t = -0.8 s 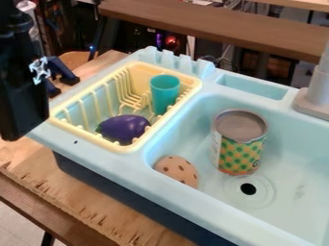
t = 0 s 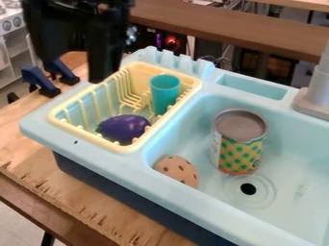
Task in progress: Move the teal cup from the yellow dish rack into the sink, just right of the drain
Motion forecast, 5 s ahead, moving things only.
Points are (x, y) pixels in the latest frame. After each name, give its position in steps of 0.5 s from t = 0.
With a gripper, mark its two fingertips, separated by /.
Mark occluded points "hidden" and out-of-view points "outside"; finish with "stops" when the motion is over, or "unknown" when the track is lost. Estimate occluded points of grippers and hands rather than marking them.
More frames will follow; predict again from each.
teal cup: (165, 94) (165, 94) (165, 94) (165, 94) (165, 94) (164, 92) (159, 82) (154, 71) (182, 98) (219, 134) (261, 181)
black robot gripper: (49, 61)/(101, 80) (79, 57)/(120, 71) (102, 58)/(136, 68) (114, 65)/(147, 75) (126, 73)/(158, 82) (136, 77)/(165, 85) (137, 68)/(156, 72) (139, 58)/(147, 59) (170, 81)/(176, 82) (208, 112)/(214, 115) (257, 156)/(262, 160)

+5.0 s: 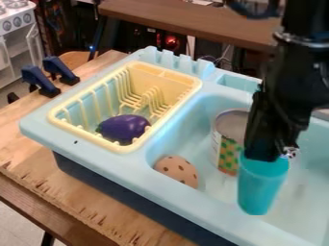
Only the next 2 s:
teal cup: (261, 181) (266, 180) (276, 195) (273, 195) (272, 196)
black robot gripper: (257, 156)/(262, 160) (263, 159)/(267, 163) (271, 171)/(275, 175) (258, 142)/(271, 159) (251, 125)/(269, 149)

